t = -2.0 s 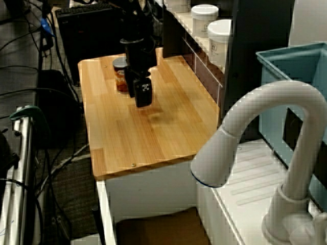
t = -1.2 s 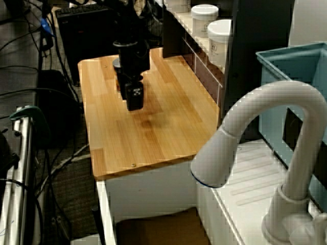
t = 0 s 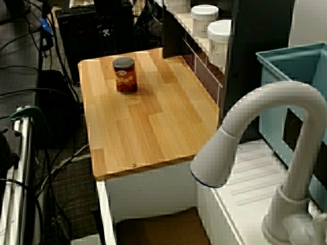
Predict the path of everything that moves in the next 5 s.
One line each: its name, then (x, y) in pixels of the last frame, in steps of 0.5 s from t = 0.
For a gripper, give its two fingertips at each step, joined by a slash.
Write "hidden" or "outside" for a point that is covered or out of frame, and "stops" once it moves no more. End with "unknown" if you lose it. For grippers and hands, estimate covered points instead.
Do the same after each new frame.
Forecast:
orange-red can of beans: (125, 75) (125, 75) (125, 75) (124, 75) (122, 75) (122, 75) (122, 75) (122, 76) (125, 88) (129, 101) (132, 111)
black robot gripper: (109, 51)/(108, 44) (111, 53)/(110, 46) (114, 58)/(112, 51) (119, 55)/(116, 48) (120, 48)/(117, 42) (120, 52)/(116, 46) (122, 61)/(119, 54) (121, 70)/(117, 62) (123, 82)/(119, 73) (125, 94)/(120, 85) (126, 105)/(120, 94)

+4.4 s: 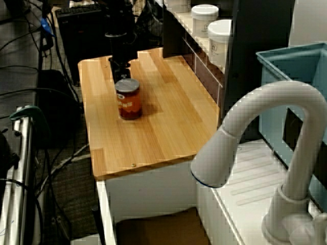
orange-red can of beans: (129, 99) (132, 109) (135, 119) (136, 123) (136, 123) (136, 123) (136, 123) (136, 123) (136, 122) (134, 121) (131, 118)
black robot gripper: (125, 92)/(120, 83) (126, 103)/(120, 92) (127, 113)/(119, 102) (127, 111)/(124, 100) (126, 100)/(133, 91) (125, 94)/(141, 85) (125, 107)/(144, 95) (126, 119)/(146, 106) (125, 131)/(147, 117) (126, 142)/(149, 129) (129, 136)/(152, 126)

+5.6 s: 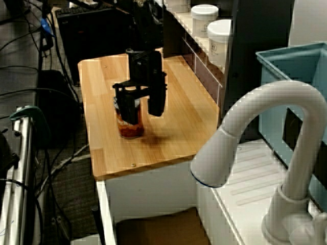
orange-red can of beans: (129, 116) (125, 107) (119, 100) (114, 91) (118, 80) (121, 71) (120, 64) stops
black robot gripper: (130, 122)/(156, 114) (121, 115)/(147, 108) (112, 108)/(137, 103) (108, 98)/(132, 93) (112, 81)/(135, 75) (116, 72)/(137, 66) (117, 64)/(135, 59) (122, 56)/(138, 53) (121, 45)/(131, 39) (116, 40)/(120, 34) (113, 44)/(115, 37)

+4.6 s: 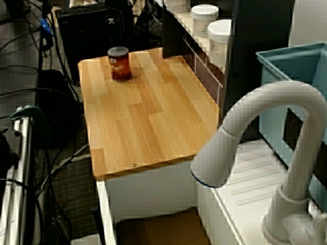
orange-red can of beans: (120, 64) (120, 64) (120, 64) (122, 66) (127, 71) (133, 75) (145, 80) stops
black robot gripper: (114, 40)/(118, 34) (113, 44)/(115, 38) (112, 49)/(112, 43) (114, 56)/(113, 50) (118, 65)/(116, 58) (122, 75)/(119, 68) (126, 90)/(123, 81) (124, 81)/(122, 72) (127, 75)/(124, 66) (138, 74)/(132, 65) (149, 72)/(141, 64)

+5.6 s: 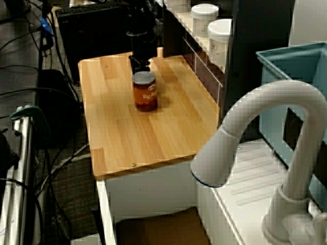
orange-red can of beans: (145, 91) (149, 109) (152, 118) (152, 121) (152, 121) (152, 121) (152, 121) (152, 122) (151, 122) (141, 120) (129, 116)
black robot gripper: (147, 84)/(138, 75) (147, 102)/(139, 92) (144, 116)/(139, 105) (133, 108)/(130, 97) (136, 101)/(133, 90) (149, 100)/(144, 89) (162, 105)/(156, 93) (168, 114)/(162, 102) (171, 125)/(165, 113) (158, 129)/(154, 117) (143, 119)/(140, 107)

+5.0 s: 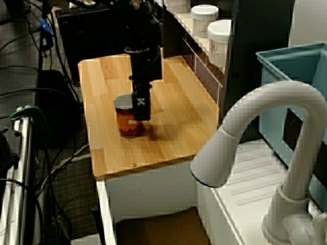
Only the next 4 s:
orange-red can of beans: (129, 116) (120, 112) (116, 110) stops
black robot gripper: (143, 119)/(140, 107) (132, 112)/(131, 100) (128, 100)/(127, 89) (126, 87)/(126, 77) (113, 83)/(118, 74) (106, 99)/(115, 90) (107, 121)/(118, 110) (109, 136)/(118, 123) (107, 148)/(114, 132)

